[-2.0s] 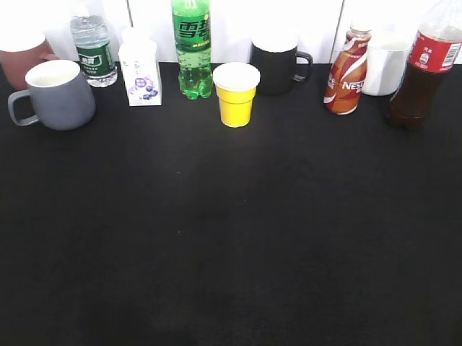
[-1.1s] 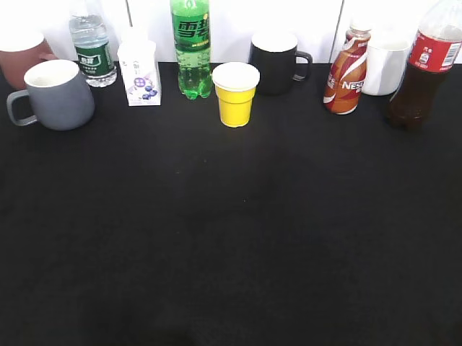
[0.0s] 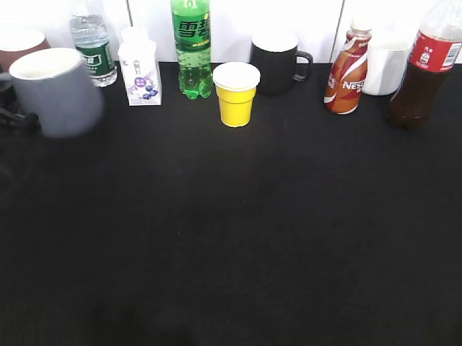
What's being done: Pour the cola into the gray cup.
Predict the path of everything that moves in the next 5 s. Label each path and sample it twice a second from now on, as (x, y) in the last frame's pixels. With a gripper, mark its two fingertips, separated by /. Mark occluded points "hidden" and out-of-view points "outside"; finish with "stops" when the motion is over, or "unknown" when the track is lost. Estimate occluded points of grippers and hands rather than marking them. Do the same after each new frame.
gray mug: (54, 93) (116, 125) (121, 128) (122, 129) (128, 137) (142, 157) (150, 169) (154, 184) (155, 190) (155, 189) (153, 181)
cola bottle with red label: (428, 63) (428, 63) (428, 63) (428, 63) (406, 59) (310, 47) (251, 54) (237, 72) (236, 78) (236, 71) (239, 60)
robot's left gripper: (18, 83)/(21, 83) (91, 96)/(94, 97) (91, 96)/(94, 97) (91, 96)/(94, 97) (95, 98)/(98, 100) (119, 110)/(122, 112) (132, 123)/(135, 126) (142, 129)/(144, 131) (146, 135)/(148, 138) (147, 134)/(149, 137) (144, 132)/(147, 135)
robot's right gripper: outside outside (421, 99)/outside (398, 84)/(433, 84) (409, 69)/(434, 68) (274, 43)/(298, 18) (253, 65)/(265, 30) (253, 64)/(259, 29) (255, 51)/(259, 17) (259, 42)/(263, 8) (258, 42)/(264, 7)

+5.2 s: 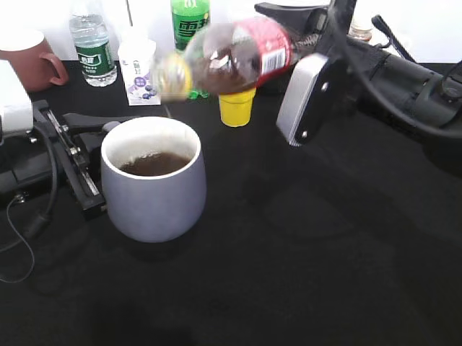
gray mug: (153, 178) (134, 156) (58, 119) (78, 101) stops
cola bottle with red label: (240, 56) (318, 24) (431, 56) (437, 57) (444, 57) (445, 57) (438, 61) stops
robot's left gripper: (140, 126)/(142, 129) (109, 97)/(112, 99) (17, 110)/(21, 111) (29, 95)/(47, 97) outside/(20, 129) outside/(16, 123) outside/(16, 124) outside outside stops
robot's right gripper: (255, 46)/(264, 10) (269, 21)/(295, 9) (390, 74)/(421, 74) (392, 74)/(424, 73) outside (413, 71)/(436, 70) (429, 79)/outside outside outside stops

